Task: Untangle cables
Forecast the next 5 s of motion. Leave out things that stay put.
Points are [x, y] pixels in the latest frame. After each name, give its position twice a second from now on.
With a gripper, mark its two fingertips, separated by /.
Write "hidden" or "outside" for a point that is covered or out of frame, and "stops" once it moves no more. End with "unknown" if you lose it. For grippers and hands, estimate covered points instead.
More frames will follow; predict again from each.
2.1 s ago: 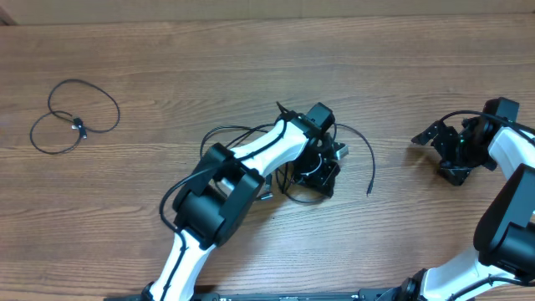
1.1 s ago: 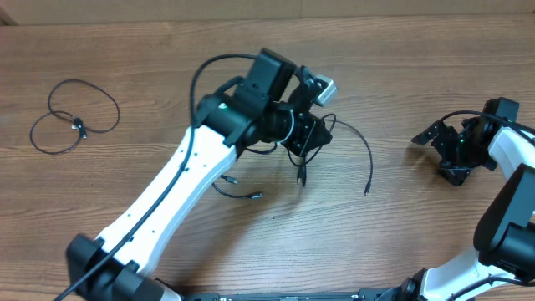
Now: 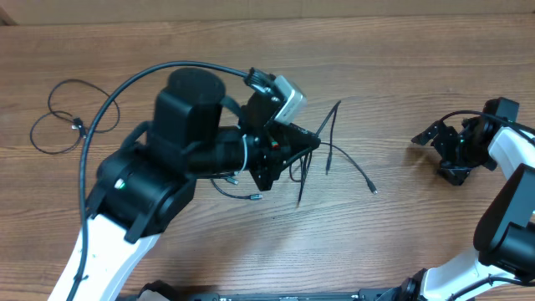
short black USB cable: [329, 147] [331, 166] [333, 167] [340, 164] [353, 173] [353, 179] [354, 185] stops
robot's left gripper: [316, 141]/[316, 141] [342, 167]/[342, 167] [345, 176]/[345, 176] [367, 129]/[367, 129] [388, 171]/[388, 171] [372, 197]/[372, 197] [360, 195]/[376, 207] [354, 173]/[372, 185] [286, 155]/[314, 159] [269, 165]/[292, 168] [274, 186]/[284, 186]

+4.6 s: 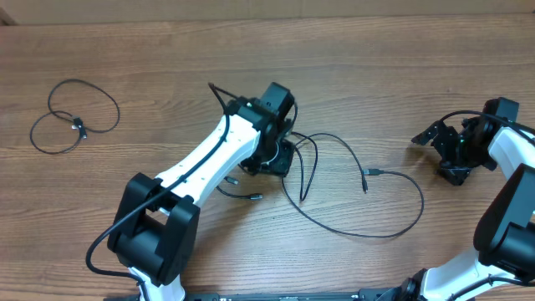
robot's left gripper: [271, 172]/[285, 173] [275, 187]/[287, 187] [281, 185]/[293, 184] [280, 185]/[291, 185] [275, 189]/[290, 187] [275, 187]/[292, 185] [275, 186]/[291, 184] [278, 185]/[288, 184] [278, 182]/[289, 180] [279, 182]/[288, 180] [282, 186]/[282, 186]

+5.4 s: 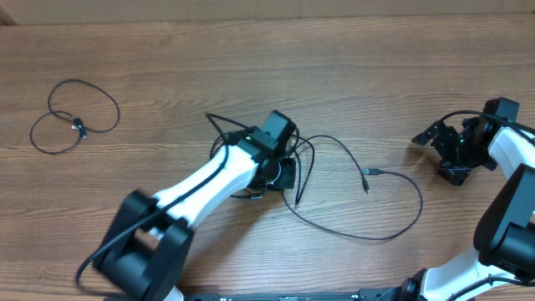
short black USB cable: [350, 188] [352, 178] [356, 174] [366, 195] [363, 217] [356, 222] [354, 222] stops
robot's left gripper: [284, 184]/[284, 184] [306, 153]/[306, 153] [323, 150]/[323, 150] [349, 176]/[350, 176] [349, 221]/[349, 221] [322, 230]/[322, 230] [326, 219]/[333, 226] [329, 224]/[343, 242] [324, 196]/[352, 230] [347, 192]/[362, 206] [358, 207]/[371, 217]

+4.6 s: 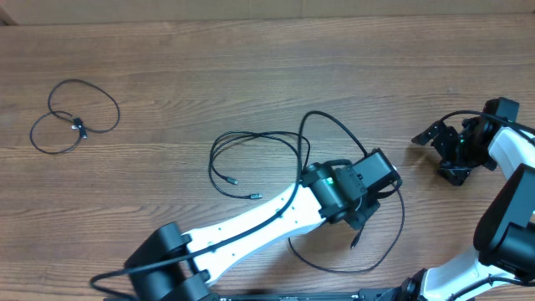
robot's left gripper: [350, 195]/[362, 206] [356, 209]/[369, 220] [346, 197]/[365, 211] [343, 177]/[364, 181] [339, 181]/[362, 180] [353, 175]/[353, 175] [387, 185]/[387, 185] [367, 201]/[378, 208] [351, 216]/[364, 227] [355, 224]/[369, 237] [357, 232]/[358, 233]

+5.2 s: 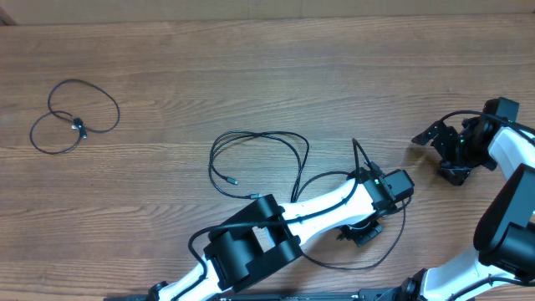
short black USB cable: [351, 218] [351, 221] [351, 222] [351, 222] [351, 222] [351, 222] [351, 222] [351, 222] [351, 224] [371, 220] [311, 172]
robot's left gripper: [350, 232]/[350, 232] [346, 251]/[346, 251] [352, 263]/[352, 265] [351, 257]/[355, 276] [356, 257]/[362, 282] [350, 250]/[357, 274] [350, 262]/[355, 283] [349, 266]/[350, 272] [345, 270]/[345, 270] [374, 257]/[374, 258] [360, 179]/[360, 179]

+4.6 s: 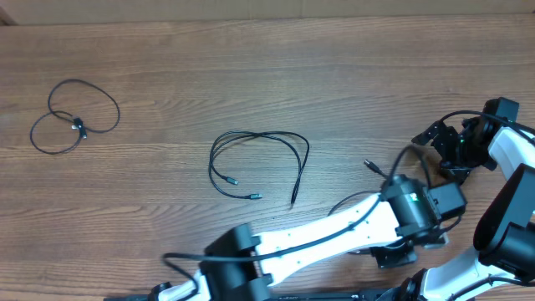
short black USB cable: [374, 219] [295, 161] [216, 102] [138, 101] [61, 118] [50, 134] [72, 139] [84, 140] stops
robot's left gripper: [384, 250]/[384, 250] [346, 155]/[346, 155] [246, 66]/[247, 66] [143, 63]/[144, 62] [51, 84]/[51, 84] [53, 105]/[53, 105] [87, 114]/[89, 112] [92, 126]/[118, 104] [152, 125]/[152, 124] [224, 134]/[225, 134] [283, 157]/[290, 159]

